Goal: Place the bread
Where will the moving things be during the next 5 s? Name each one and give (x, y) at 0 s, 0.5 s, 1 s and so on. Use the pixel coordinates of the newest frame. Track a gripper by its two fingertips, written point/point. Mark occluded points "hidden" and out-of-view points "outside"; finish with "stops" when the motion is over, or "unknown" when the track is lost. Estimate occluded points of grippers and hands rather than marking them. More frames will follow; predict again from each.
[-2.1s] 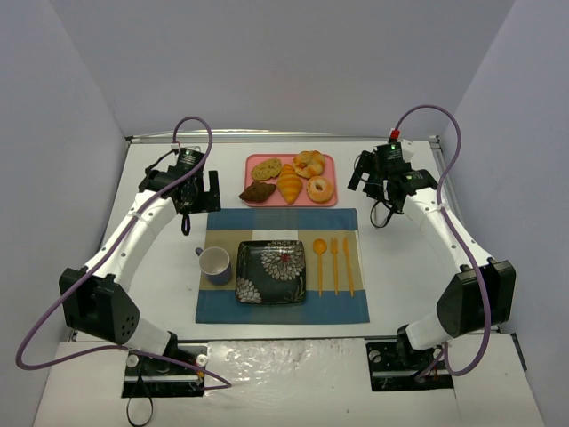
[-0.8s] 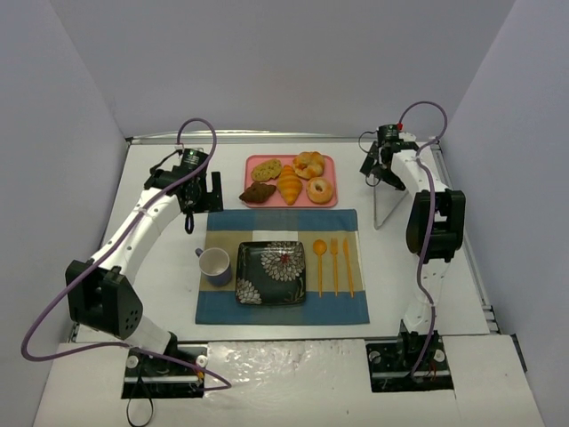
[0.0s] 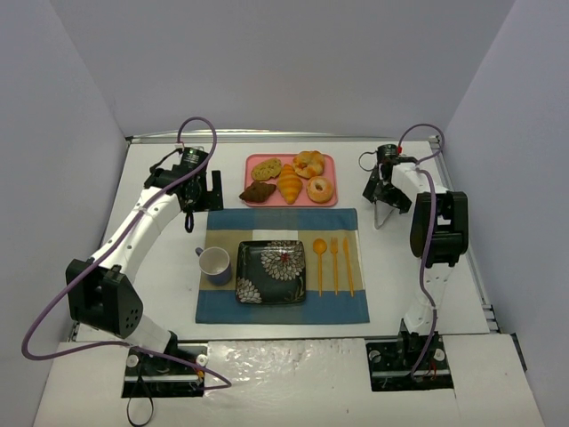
metal tongs: (388, 197) (388, 197) (388, 197) (388, 197) (388, 196) (387, 190) (387, 185) (390, 185) (393, 179) (388, 175) (354, 178)
right gripper: (366, 197)/(405, 212) (365, 193)/(403, 208) (366, 191)/(403, 206) (368, 192)/(402, 206) (370, 193)/(398, 205) (373, 189)/(397, 198) (376, 184)/(397, 192) (378, 185)/(399, 194) (376, 185)/(400, 194) (371, 181)/(396, 189) (346, 182)/(365, 176)

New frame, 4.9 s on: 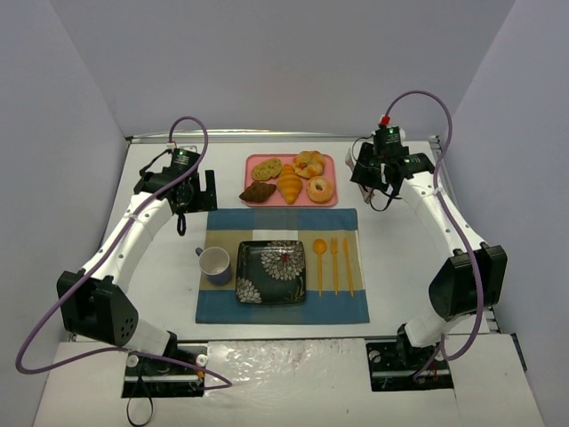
metal tongs: (362, 176) (321, 184) (304, 191) (302, 188) (300, 188) (299, 191) (298, 194) (300, 191) (304, 194) (309, 213) (305, 251)
orange striped croissant: (289, 184) (289, 184) (289, 184) (289, 184) (289, 184) (289, 184) (288, 182) (290, 180) (289, 185) (286, 203) (279, 244)
right gripper: (354, 181)/(374, 175) (315, 189)/(329, 179) (297, 196)/(309, 183) (296, 192)/(307, 180) (294, 194)/(306, 181) (292, 198)/(306, 185) (296, 199)/(305, 190) (297, 197)/(307, 188) (302, 200)/(310, 191) (306, 220)/(313, 209) (302, 257)/(307, 245)

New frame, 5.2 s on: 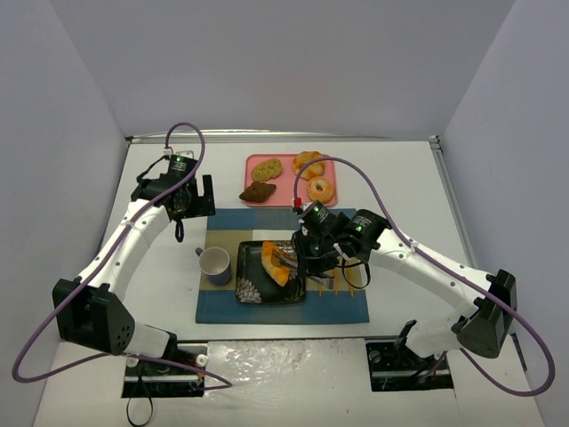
metal tongs: (303, 270) (299, 276) (298, 276) (296, 275) (293, 274) (292, 273) (288, 266) (293, 239) (336, 193) (379, 169) (389, 170)
right gripper: (300, 275)/(304, 262) (297, 283)/(300, 270) (295, 283)/(298, 267) (292, 282)/(295, 264) (290, 281)/(293, 262) (289, 281)/(292, 261) (285, 274)/(288, 254) (290, 247)/(294, 228) (329, 199)/(342, 187) (363, 176)/(389, 180) (369, 179)/(400, 192)

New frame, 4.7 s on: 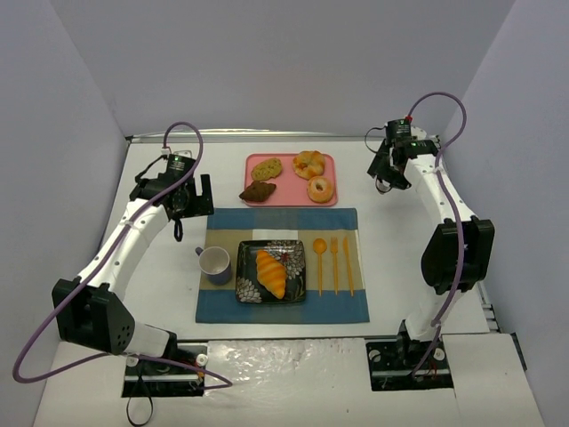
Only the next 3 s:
metal tongs: (392, 166) (387, 174) (383, 192) (381, 203) stops
left gripper: (190, 176)/(205, 175) (193, 170)/(208, 169) (195, 163)/(210, 162) (194, 163)/(209, 161) (193, 162)/(208, 160) (194, 161)/(209, 160) (196, 167)/(211, 165)
right gripper: (372, 174)/(404, 187) (368, 183)/(398, 196) (364, 195)/(394, 208) (362, 203)/(394, 215) (360, 201)/(399, 215) (355, 188)/(399, 204) (310, 198)/(349, 202)

